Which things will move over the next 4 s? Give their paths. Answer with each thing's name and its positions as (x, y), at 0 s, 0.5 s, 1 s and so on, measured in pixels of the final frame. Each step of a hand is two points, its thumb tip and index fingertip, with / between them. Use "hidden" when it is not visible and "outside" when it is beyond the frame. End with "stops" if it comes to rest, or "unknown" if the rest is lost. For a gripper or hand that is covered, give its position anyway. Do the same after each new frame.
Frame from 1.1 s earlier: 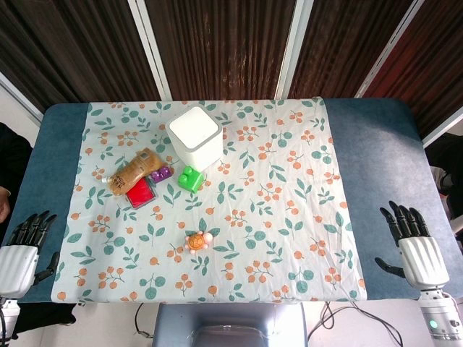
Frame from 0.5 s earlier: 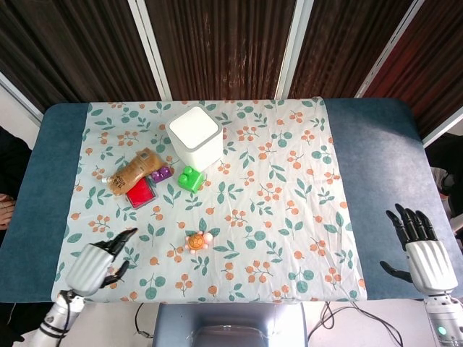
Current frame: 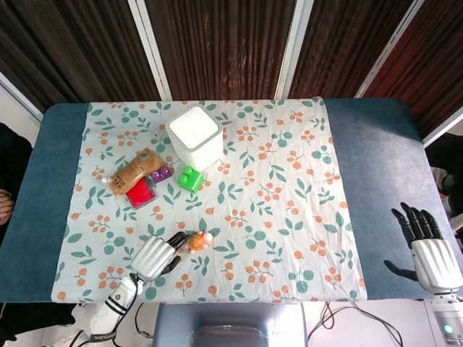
left robot hand: (179, 257)/(191, 235) (190, 252)/(201, 232) (195, 249)/(204, 231) (195, 241)/(202, 227) (196, 246)/(208, 226) (198, 249)/(210, 229) (198, 244)/(203, 231) (199, 245)/(207, 228) (169, 253)/(183, 224)
right robot hand: (385, 261)/(392, 210) (389, 261)/(399, 208) (392, 260)/(402, 208) (393, 261)/(404, 208) (392, 262)/(402, 209) (392, 263)/(403, 210) (393, 265)/(404, 210) (393, 265)/(402, 211) (390, 268)/(397, 214)

